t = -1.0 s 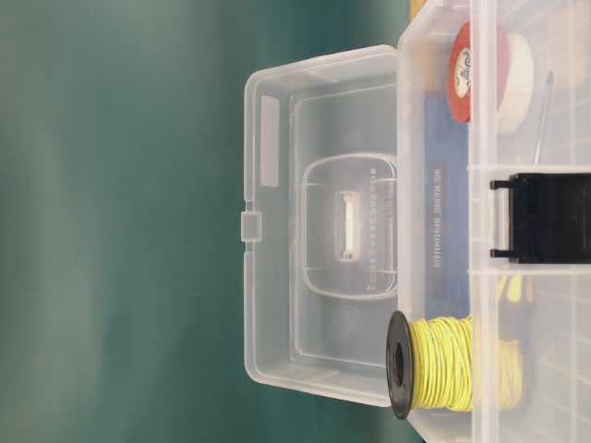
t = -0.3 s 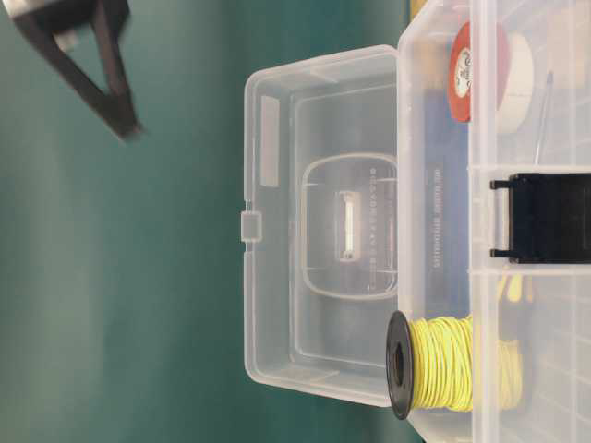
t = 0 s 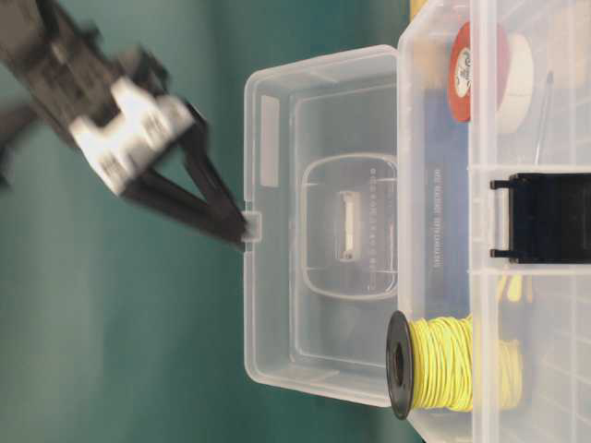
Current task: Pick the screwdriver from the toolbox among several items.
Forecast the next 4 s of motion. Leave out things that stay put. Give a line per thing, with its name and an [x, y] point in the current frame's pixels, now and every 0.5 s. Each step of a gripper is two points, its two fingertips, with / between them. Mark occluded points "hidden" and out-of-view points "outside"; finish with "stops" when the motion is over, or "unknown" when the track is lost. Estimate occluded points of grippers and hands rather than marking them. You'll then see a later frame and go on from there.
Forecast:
yellow and black screwdriver: [526, 231] [526, 231] [520, 232] [461, 219] [295, 180] hidden hidden hidden hidden
black robot gripper: [241, 248]/[246, 235] [447, 271]/[450, 264] [525, 272]/[519, 261] [468, 251]/[466, 240] [303, 228]/[309, 210] outside outside [274, 148]/[285, 137] outside

